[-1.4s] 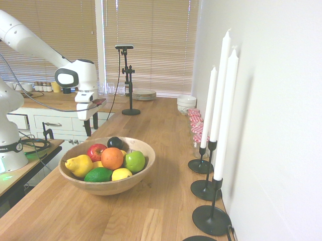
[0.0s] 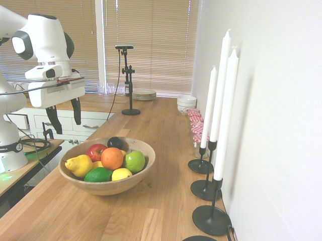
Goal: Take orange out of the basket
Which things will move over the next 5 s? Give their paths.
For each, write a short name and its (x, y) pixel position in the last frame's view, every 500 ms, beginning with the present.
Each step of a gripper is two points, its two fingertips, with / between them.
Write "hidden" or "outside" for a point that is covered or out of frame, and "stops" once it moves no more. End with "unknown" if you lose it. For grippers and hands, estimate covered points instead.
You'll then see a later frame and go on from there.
orange: (112, 158) (112, 158) (112, 158) (113, 158) (113, 159) (113, 159) (119, 141) (138, 92) (146, 98) (155, 105) (157, 117)
robot gripper: (60, 134)/(78, 125) (76, 146)/(94, 135) (96, 157)/(108, 145) (101, 165)/(112, 152) (105, 170)/(114, 157) (107, 170)/(115, 159) (113, 150)/(119, 140) (135, 98)/(137, 92) (144, 105)/(146, 98) (154, 111)/(154, 105) (156, 123)/(156, 117)

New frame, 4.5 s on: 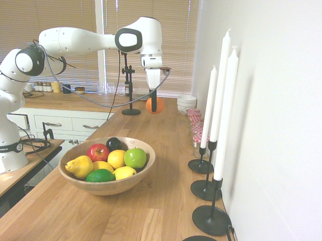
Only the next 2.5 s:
orange: (155, 105) (157, 117) (155, 127) (149, 132) (146, 134) (145, 134)
robot gripper: (154, 111)/(154, 105) (156, 123)/(156, 117) (153, 132)/(154, 127) (147, 137)/(148, 132) (143, 140)/(145, 133) (141, 141)/(144, 133)

